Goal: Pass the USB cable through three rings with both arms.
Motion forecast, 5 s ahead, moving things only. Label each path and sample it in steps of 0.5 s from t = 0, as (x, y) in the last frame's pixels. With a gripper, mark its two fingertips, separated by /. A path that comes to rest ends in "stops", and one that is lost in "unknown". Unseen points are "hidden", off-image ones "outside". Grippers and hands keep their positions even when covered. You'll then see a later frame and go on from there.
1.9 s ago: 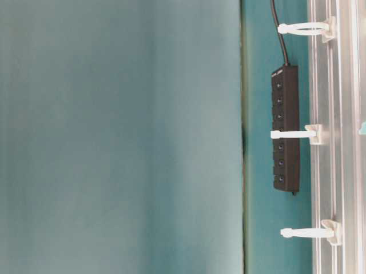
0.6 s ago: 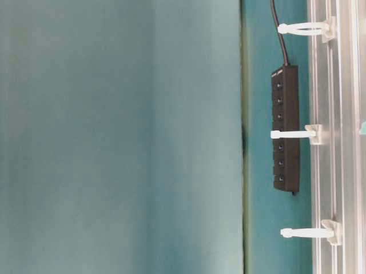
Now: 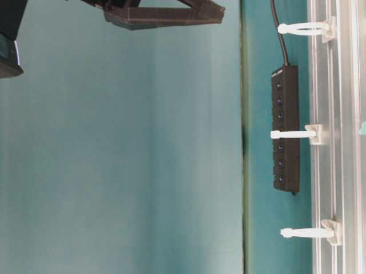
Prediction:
right gripper: (222, 19)/(224, 10) (264, 6)/(266, 0) (316, 16)/(320, 7) (310, 24)/(353, 0) (340, 35)/(365, 6) (361, 41)/(365, 14) (364, 38)/(365, 12) (365, 40)/(365, 17) (365, 48)/(365, 28) (365, 54)/(365, 36) (365, 56)/(365, 39)

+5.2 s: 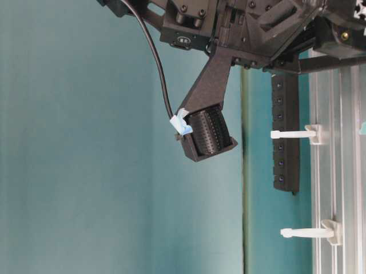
black USB cable: hidden hidden hidden hidden (364, 67) hidden hidden hidden (296, 6) (301, 9) (306, 15)
right gripper: (365, 56)/(365, 39) (365, 54)/(365, 37) (365, 46)/(365, 42) (365, 33)/(365, 30) (365, 23)/(365, 20) outside outside outside outside outside outside

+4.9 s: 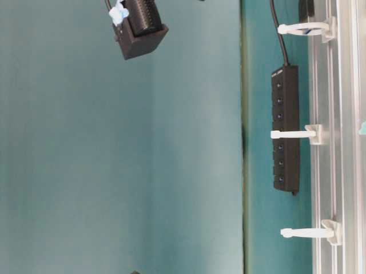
black USB cable: (307, 14) (305, 22) (307, 35) (311, 40) (308, 44) (307, 45) (308, 43) (309, 42) (309, 42) (310, 41) (307, 42)
right gripper: outside (312, 0)/(313, 0) (317, 4)/(319, 1) (322, 10)/(324, 6) (322, 15)/(323, 11) (322, 17)/(324, 13) (323, 17)/(325, 13) (323, 17)/(325, 13) (323, 17)/(325, 13) (324, 17)/(325, 13) (311, 15)/(325, 8)
left gripper: (134, 271)/(138, 273) (143, 249)/(150, 253) (157, 178)/(166, 185) (201, 117)/(210, 123) (261, 83)/(267, 91) (295, 64)/(302, 72) (312, 56)/(320, 62) (317, 52)/(325, 58) (317, 51)/(325, 57) (318, 49)/(325, 55) (313, 54)/(320, 60)

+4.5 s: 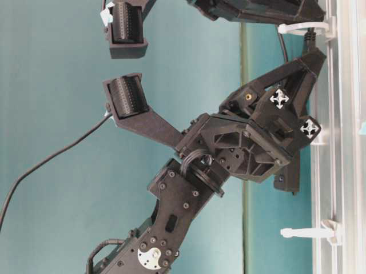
black USB cable: (310, 41) (306, 43) (303, 44) (287, 50) (275, 50) (271, 51) (271, 52) (274, 54) (286, 56) (300, 64) (302, 72)
right gripper: (324, 17)/(325, 13) (310, 15)/(324, 8) (297, 13)/(324, 2) (276, 20)/(306, 7) (256, 52)/(284, 43) (262, 71)/(276, 63) (267, 76)/(275, 69) (273, 76)/(278, 70) (292, 70)/(295, 64) (308, 81)/(310, 76) (310, 95)/(312, 90)
left gripper: (318, 49)/(325, 55) (313, 55)/(319, 61) (308, 60)/(314, 66) (286, 72)/(291, 79) (257, 82)/(264, 88) (250, 84)/(257, 91) (250, 87)/(257, 94) (239, 124)/(250, 133) (209, 187)/(229, 199) (195, 210)/(212, 226) (192, 223)/(208, 241)

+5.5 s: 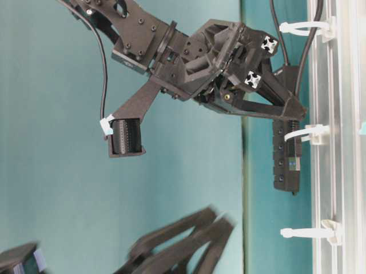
black USB cable: (298, 83) (301, 88) (300, 88) (300, 88) (301, 88) (301, 99) (303, 111) (305, 115) stops
right gripper: (304, 118)/(307, 112) (305, 126)/(308, 120) (306, 127)/(309, 122) (306, 127)/(309, 122) (306, 128)/(310, 122) (302, 122)/(321, 116) (288, 119)/(315, 113) (268, 138)/(280, 133) (264, 166)/(270, 161) (267, 182)/(273, 177) (268, 186)/(274, 180)
left gripper: (212, 209)/(231, 223) (280, 176)/(303, 182) (288, 165)/(313, 167) (291, 159)/(321, 159) (311, 155)/(318, 160) (305, 166)/(312, 171) (280, 181)/(286, 186) (248, 188)/(254, 194) (247, 192)/(253, 199) stops

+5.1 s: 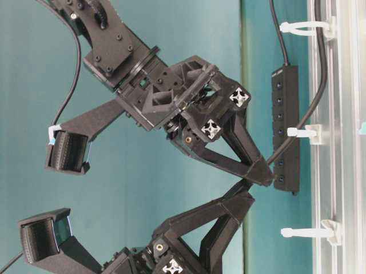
black USB cable: (304, 118) (304, 113) (307, 102) (314, 107) (314, 116) (313, 125) (311, 133) (310, 136) stops
right gripper: (268, 186)/(274, 180) (286, 171)/(291, 165) (308, 156)/(310, 151) (329, 166)/(331, 160) (330, 185)/(332, 179) (328, 201)/(331, 195) (327, 217)/(331, 211) (327, 225)/(331, 219) (327, 227)/(331, 220) stops
left gripper: (248, 192)/(254, 199) (200, 222)/(210, 233) (177, 263)/(183, 268) outside outside outside outside outside outside (275, 265)/(297, 271) (299, 249)/(325, 264)

